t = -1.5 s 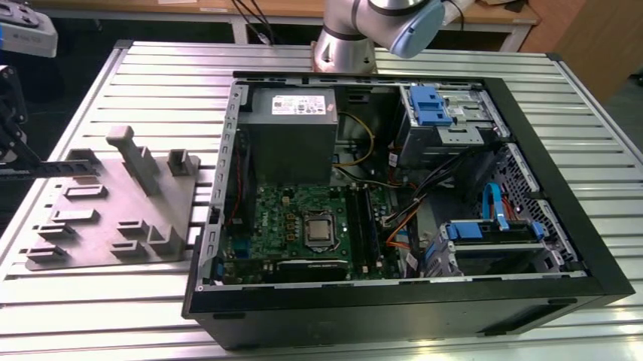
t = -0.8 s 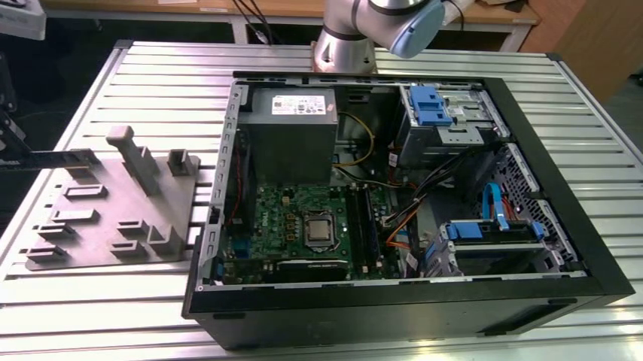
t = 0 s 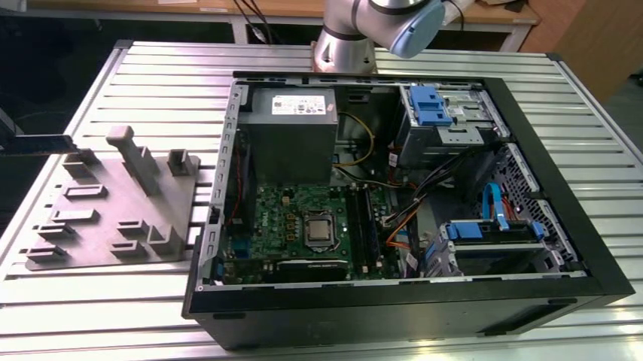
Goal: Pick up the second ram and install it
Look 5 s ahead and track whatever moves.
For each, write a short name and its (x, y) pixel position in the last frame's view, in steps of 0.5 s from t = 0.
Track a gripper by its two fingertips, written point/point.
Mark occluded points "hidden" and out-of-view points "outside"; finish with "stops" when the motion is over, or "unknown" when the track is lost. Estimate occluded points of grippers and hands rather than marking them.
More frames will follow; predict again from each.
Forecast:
blue RAM stick: (3, 145) (2, 143) (1, 141) (1, 138) (2, 136) (14, 136) (32, 136) (51, 137) (68, 137) (82, 137) (98, 137)
gripper: (4, 141)/(4, 142) outside outside outside (1, 132)/(0, 133) (14, 132)/(13, 133) (31, 132)/(30, 133) (48, 132)/(47, 133) (66, 132)/(66, 133) (83, 132)/(82, 133) (99, 132)/(99, 133)

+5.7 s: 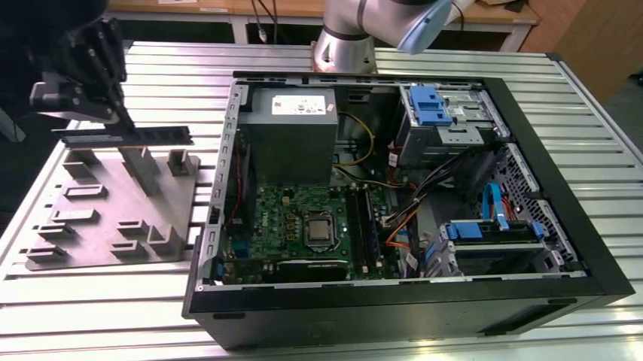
blue RAM stick: (125, 137) (141, 137) (157, 137) (173, 137) (190, 136) (206, 136) (225, 136) (244, 135) (265, 135) (286, 135) (305, 135)
gripper: (123, 132)/(123, 133) (141, 132)/(141, 133) (157, 132)/(157, 133) (173, 132)/(173, 133) (190, 132)/(190, 133) (206, 132)/(206, 133) (224, 132)/(224, 133) (244, 132)/(244, 133) (265, 132)/(265, 133) (286, 132)/(286, 133) (307, 132)/(307, 133)

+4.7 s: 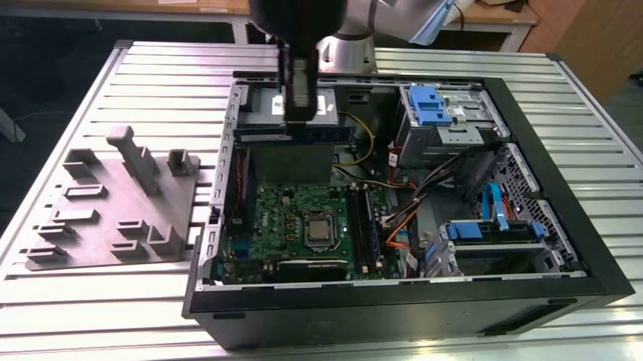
blue RAM stick: (294, 135) (311, 136) (321, 136) (324, 136) (325, 137) (325, 139) (325, 141) (325, 143) (325, 146) (325, 150) (325, 152)
gripper: (294, 132)/(295, 133) (315, 132)/(315, 133) (325, 132)/(325, 133) (325, 132)/(325, 133) (326, 133)/(326, 134) (325, 134)/(326, 135) (325, 137)/(325, 138) (326, 138)/(326, 139) (325, 140)/(325, 141) (325, 145)/(325, 146) (325, 148)/(325, 149)

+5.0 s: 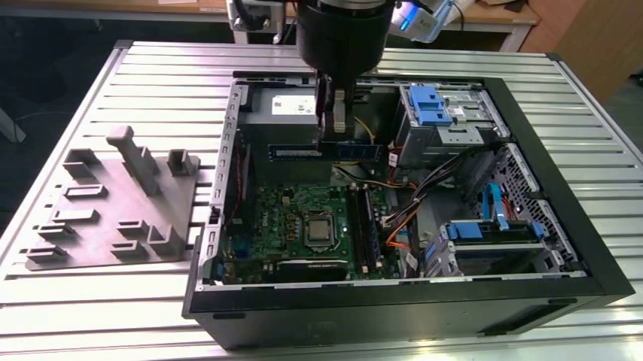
blue RAM stick: (325, 152) (324, 156) (323, 160) (323, 164) (323, 168) (323, 172) (323, 176) stops
gripper: (325, 148)/(325, 149) (325, 152)/(325, 153) (325, 156)/(325, 157) (325, 161)/(325, 162) (324, 165)/(324, 166) (324, 169)/(324, 170) (323, 172)/(324, 174) stops

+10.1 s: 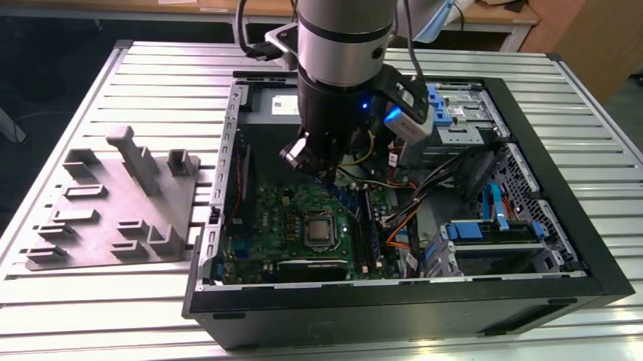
blue RAM stick: (325, 183) (325, 183) (326, 183) (327, 183) (328, 183) (328, 184) (329, 185) (329, 185) (329, 186) (332, 186) (342, 186)
gripper: (326, 179)/(325, 180) (326, 180)/(325, 181) (327, 181)/(326, 181) (327, 181)/(326, 182) (328, 182)/(326, 183) (328, 183)/(327, 183) (328, 184)/(327, 184) (328, 185)/(327, 185) (328, 185)/(327, 185) (332, 185)/(330, 185) (340, 186)/(339, 186)

